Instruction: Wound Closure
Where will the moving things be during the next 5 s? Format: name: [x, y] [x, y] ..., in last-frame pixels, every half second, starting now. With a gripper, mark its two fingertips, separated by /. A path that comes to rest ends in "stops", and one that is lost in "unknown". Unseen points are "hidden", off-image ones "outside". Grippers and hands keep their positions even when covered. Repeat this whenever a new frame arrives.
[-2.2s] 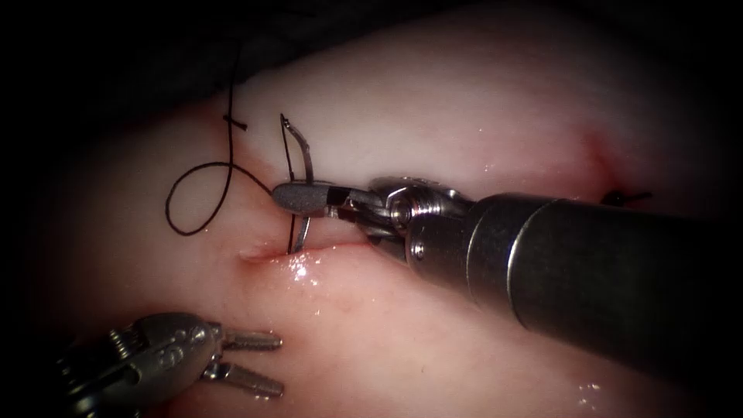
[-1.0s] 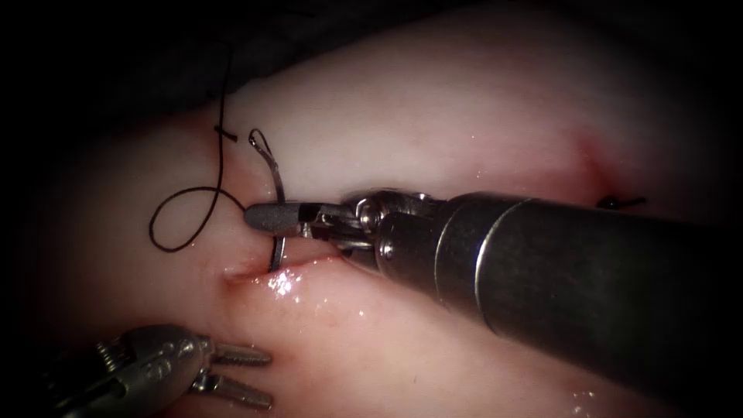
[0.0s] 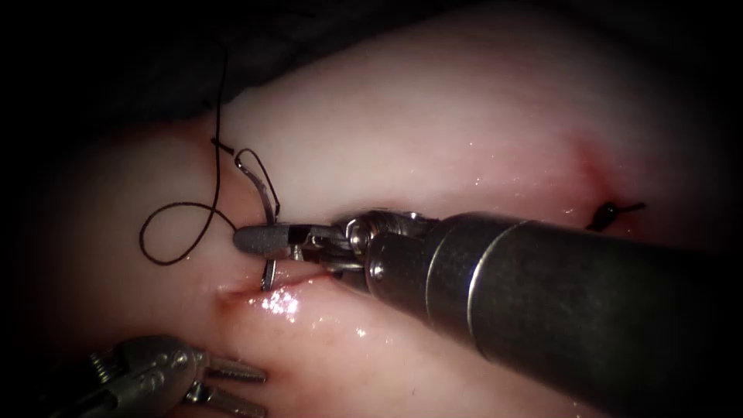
curved suture needle: [259, 235] [257, 247] [255, 260] [246, 281] [239, 288] [237, 276] [272, 259] [273, 254] [295, 237] stops
black suture thread: [210, 187] [211, 189] [211, 192] [208, 194] [202, 195] [206, 176] [221, 174] [221, 171] [237, 170] stops
left gripper: [265, 376]/[266, 412] [262, 381]/[263, 415] [259, 387]/[260, 416] [255, 384]/[258, 416] [247, 392]/[246, 416] [246, 412]/[241, 416] outside [163, 396]/[161, 415] [168, 367]/[167, 392] [173, 362]/[171, 386] [176, 363]/[175, 386]
right gripper: [238, 236]/[234, 240] [237, 248]/[233, 253] [236, 260]/[231, 265] [229, 289]/[225, 294] [221, 300]/[217, 304] [234, 257]/[207, 289] [304, 189]/[275, 237] [301, 174]/[273, 228] [338, 183]/[300, 239] [349, 180]/[309, 225] [333, 174]/[300, 203]

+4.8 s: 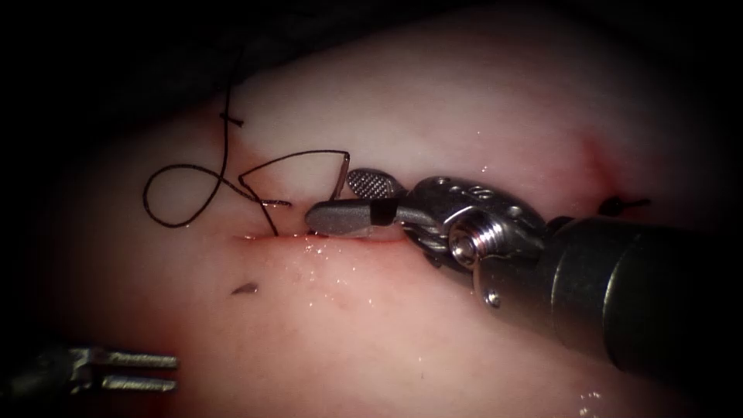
curved suture needle: [298, 232] [290, 235] [272, 236] [245, 268] [234, 283] [253, 264] [276, 245] [276, 245] [274, 247] [268, 257] [252, 280]
black suture thread: [239, 168] [234, 166] [221, 167] [209, 175] [205, 179] [219, 175] [236, 171] [236, 171] [233, 172] [228, 176] [225, 191]
left gripper: [176, 362]/[175, 385] [175, 365]/[174, 387] [178, 352]/[177, 375] [191, 338]/[189, 360] [189, 332]/[186, 356] [214, 307]/[207, 351] [231, 293]/[218, 353] [226, 260]/[217, 319] [258, 270]/[244, 315] [275, 278]/[261, 307] [282, 294]/[273, 314]
right gripper: [347, 178]/[305, 217] [311, 170]/[293, 181] [267, 189]/[261, 194] [235, 224]/[231, 229] [220, 246]/[216, 252] [293, 226]/[289, 244] [384, 202]/[383, 231] [394, 204]/[392, 232] [384, 213]/[385, 241] [379, 220]/[379, 247] [375, 221]/[373, 250]

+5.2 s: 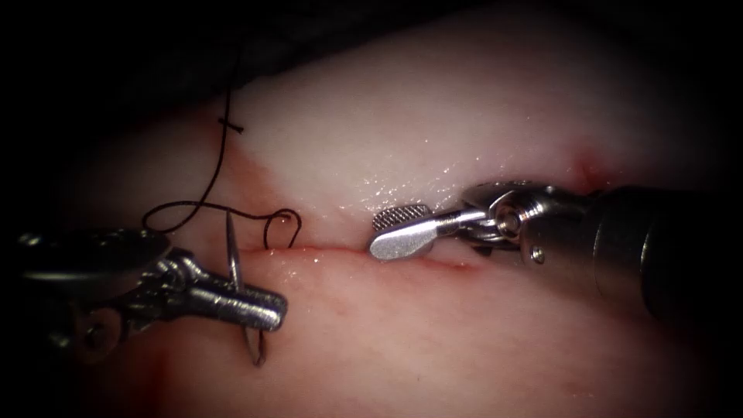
curved suture needle: [244, 290] [200, 300] [156, 310] [111, 320] [111, 323] [114, 333] [124, 373] hidden hidden hidden hidden
black suture thread: [224, 200] [219, 197] [214, 195] [209, 193] [210, 195] [212, 206] [219, 246] [200, 247] [195, 217] stops
right gripper: [374, 221]/[370, 250] [336, 230]/[330, 270] [298, 240]/[291, 290] [260, 250]/[251, 310] [249, 257]/[239, 301] [240, 264]/[229, 294] outside [233, 377]/[236, 387] [241, 321]/[240, 397] [241, 317]/[239, 380] [238, 329]/[237, 357]

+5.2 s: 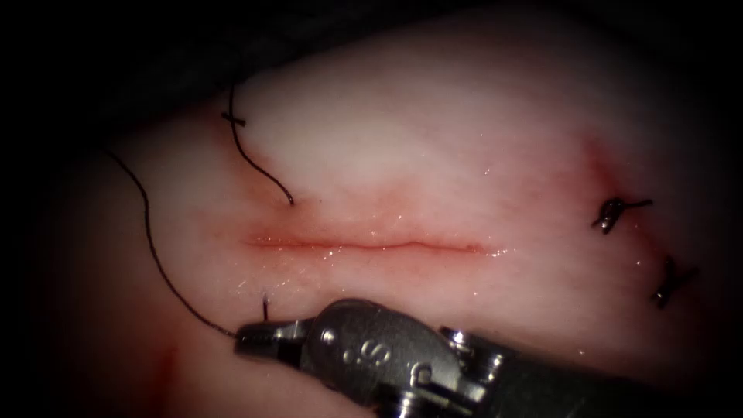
black suture thread: [199, 221] [185, 254] [181, 253] [184, 254] [190, 254] [194, 252] [193, 251] [193, 250] [200, 249] [207, 247] [215, 244]
right gripper: [237, 334]/[236, 347] [210, 399]/[223, 416] [227, 328]/[238, 388] [232, 315]/[238, 372] [224, 361]/[225, 376] [236, 390]/[262, 416] [230, 316]/[255, 378] [236, 290]/[247, 334] outside [313, 416]/[360, 416] [286, 366]/[333, 416]

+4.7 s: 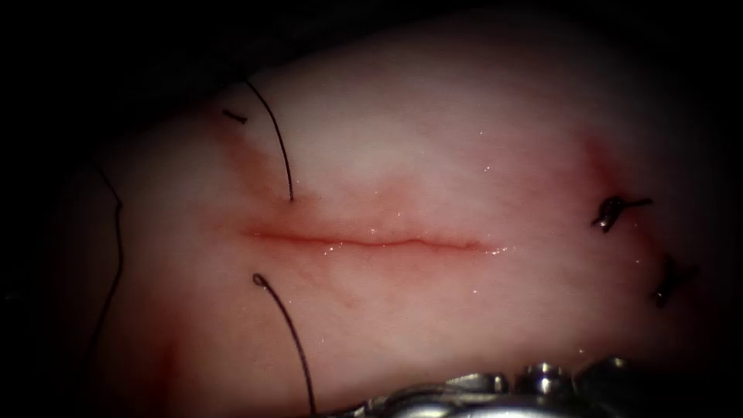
black suture thread: [209, 246] [218, 243] [225, 245] [228, 246] [228, 246] [228, 246] [217, 246] [208, 246] [202, 244] stops
right gripper: [313, 416]/[360, 416] [268, 333]/[316, 416] [495, 361]/[534, 416] [391, 293]/[417, 379] [238, 245]/[257, 339] [241, 278]/[247, 308] outside outside outside [273, 273]/[310, 352] [224, 290]/[228, 307]

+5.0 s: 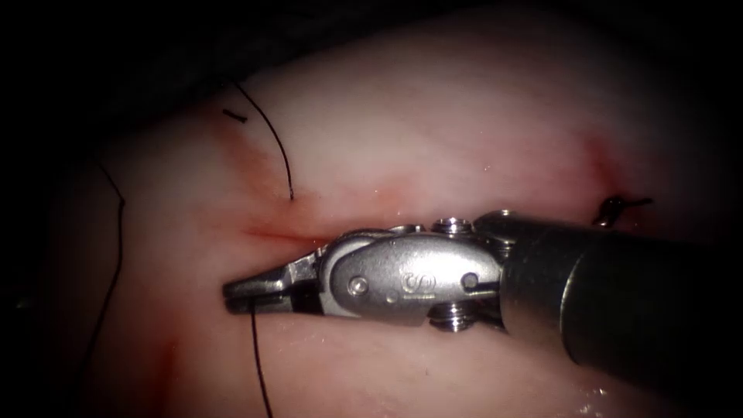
black suture thread: [200, 244] [209, 245] [210, 245] [224, 245] [248, 246] [256, 246] [260, 246] [242, 246] [218, 245] [208, 245] [206, 244]
right gripper: [224, 290]/[228, 307] [284, 416]/[290, 416] outside [294, 391]/[339, 416] [252, 310]/[293, 382] [242, 294]/[268, 351] [243, 300]/[251, 323] outside outside outside [224, 286]/[268, 366]

